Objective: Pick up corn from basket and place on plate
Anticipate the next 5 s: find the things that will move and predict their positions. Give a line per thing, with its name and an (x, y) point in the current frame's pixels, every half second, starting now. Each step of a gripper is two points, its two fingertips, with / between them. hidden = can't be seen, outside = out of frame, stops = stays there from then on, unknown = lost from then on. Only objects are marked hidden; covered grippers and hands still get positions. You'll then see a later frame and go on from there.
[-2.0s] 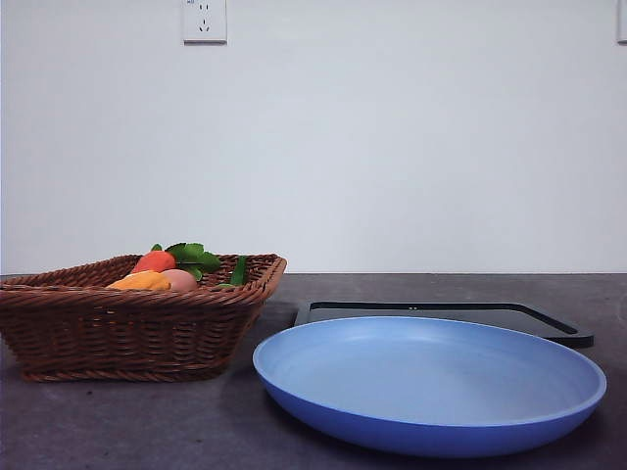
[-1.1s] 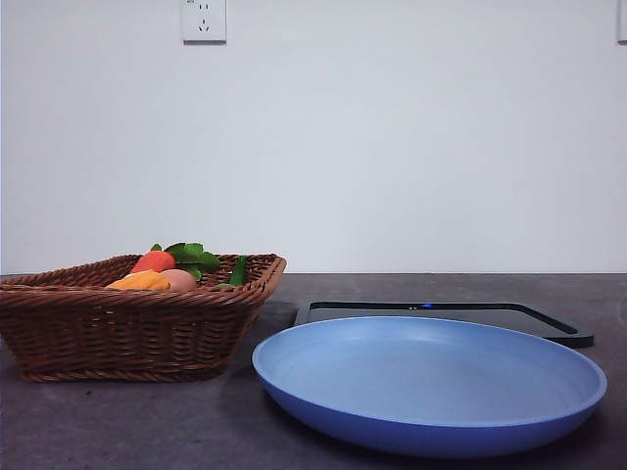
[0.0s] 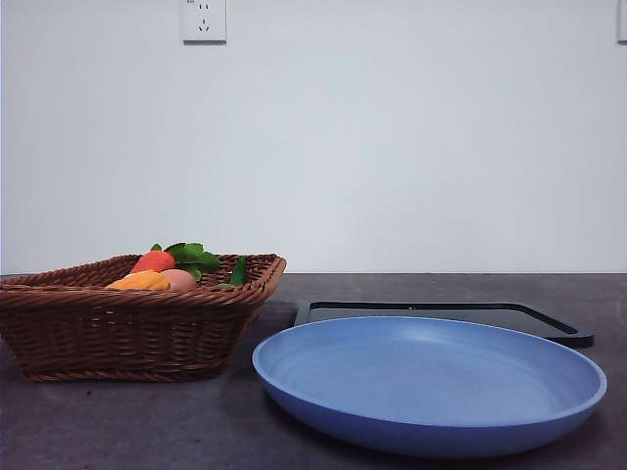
blue plate: (429, 385) (429, 385) (429, 385) (417, 386) (437, 338) (484, 119) (496, 68) (495, 66) (489, 76) (416, 185) (382, 214)
orange-yellow corn cob: (133, 293) (133, 293) (133, 293) (133, 293) (133, 293) (133, 293) (133, 293) (133, 292) (143, 267) (259, 125) (332, 165)
left gripper: outside outside outside outside outside (29, 197)/(112, 176) (92, 274)/(168, 275) (94, 307)/(170, 309) (115, 273)/(168, 277) (222, 135)/(288, 121) (290, 175)/(364, 168)
right gripper: outside outside (536, 286)/(596, 315) (536, 355)/(557, 367) (538, 300)/(551, 309) (585, 96)/(598, 107) (607, 47)/(619, 59) (602, 44)/(615, 56) (595, 55)/(608, 66) (517, 172)/(527, 180) (484, 204)/(494, 210)

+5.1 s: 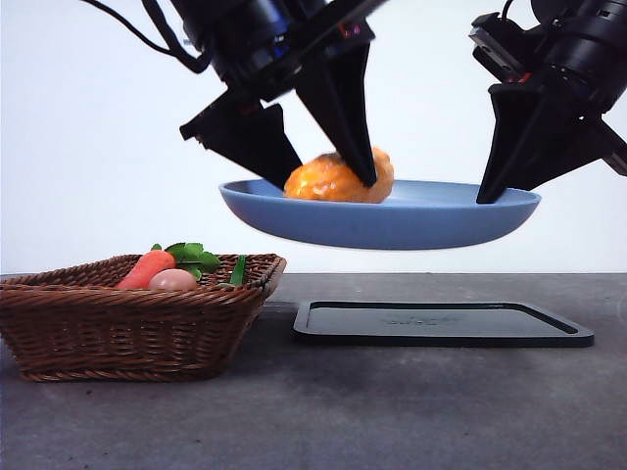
blue plate: (380, 213) (381, 208) (384, 220) (415, 248) (427, 295) (427, 304) stops
orange-yellow corn cob: (339, 179) (359, 177) (391, 194) (414, 234) (422, 286) (425, 293) (421, 294) stops
left gripper: (296, 190)/(370, 185) (280, 180)/(381, 164) (315, 73)/(391, 18) outside outside outside outside outside outside outside outside
right gripper: (483, 203)/(493, 210) (486, 200)/(496, 207) (493, 204)/(503, 211) (499, 242)/(507, 247) (506, 293)/(513, 298) (500, 291)/(526, 306) (539, 114)/(571, 135) outside outside outside outside

